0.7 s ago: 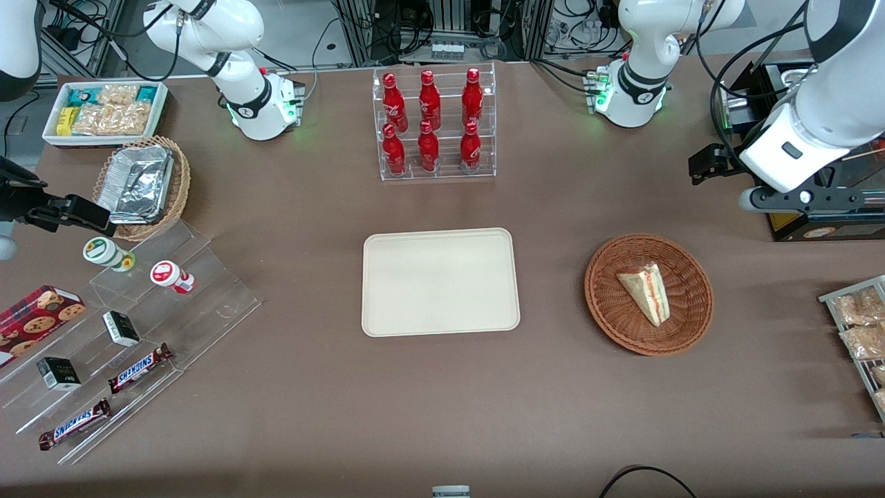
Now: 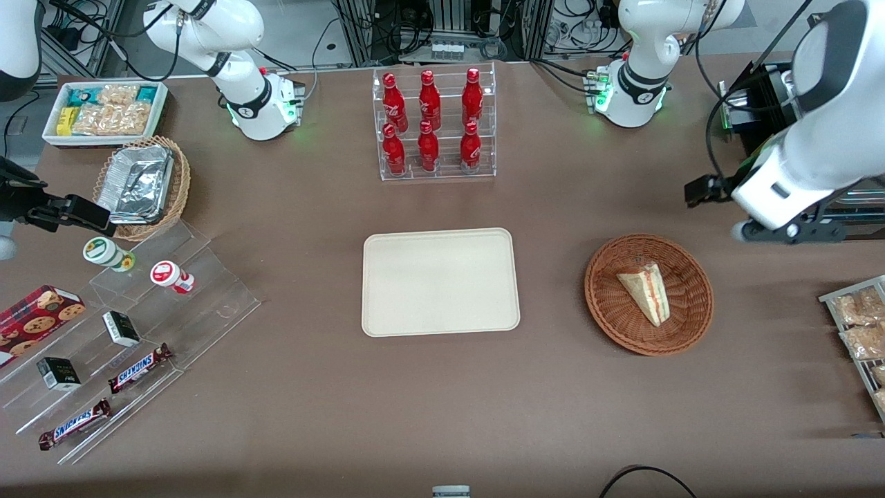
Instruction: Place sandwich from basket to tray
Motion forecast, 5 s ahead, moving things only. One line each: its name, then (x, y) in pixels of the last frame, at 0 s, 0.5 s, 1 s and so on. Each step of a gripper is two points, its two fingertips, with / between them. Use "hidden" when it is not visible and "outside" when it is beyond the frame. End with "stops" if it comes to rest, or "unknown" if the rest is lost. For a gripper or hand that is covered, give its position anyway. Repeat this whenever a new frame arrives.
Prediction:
triangular sandwich: (647, 292) (647, 292) (647, 292) (647, 292) (647, 292) (647, 292) (648, 294) (638, 296) (572, 290) (495, 284) (455, 282)
gripper: (690, 205)/(744, 205) (661, 239)/(708, 240) (646, 255)/(688, 256) (649, 275)/(685, 261) (641, 283)/(670, 263) (633, 283)/(662, 264) (637, 283)/(653, 273) (639, 282)/(646, 279) (572, 267)/(579, 266) (484, 262)/(490, 261) (447, 263)/(453, 262)

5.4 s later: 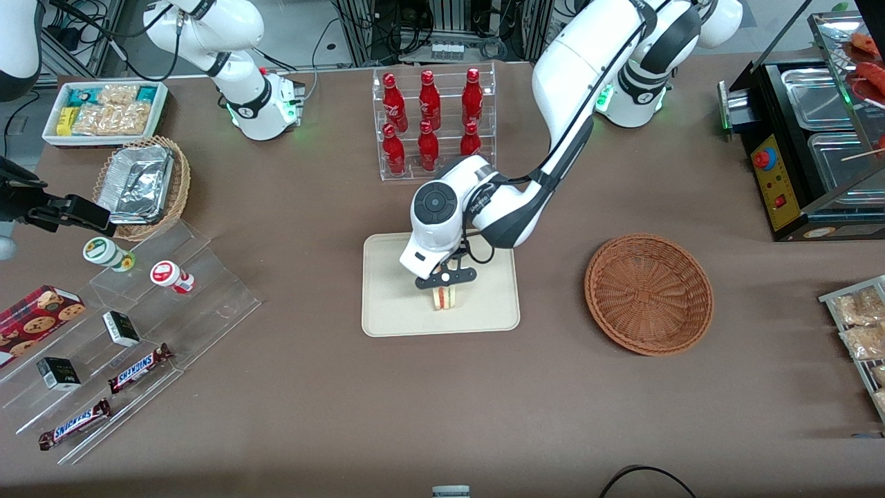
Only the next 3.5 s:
gripper: (439, 263)/(445, 262) (435, 268)/(448, 265) (419, 267)/(456, 259) (422, 256)/(463, 250) (467, 261)/(511, 258) (542, 261)/(589, 265) (627, 237)/(678, 245) (699, 209)/(755, 215)

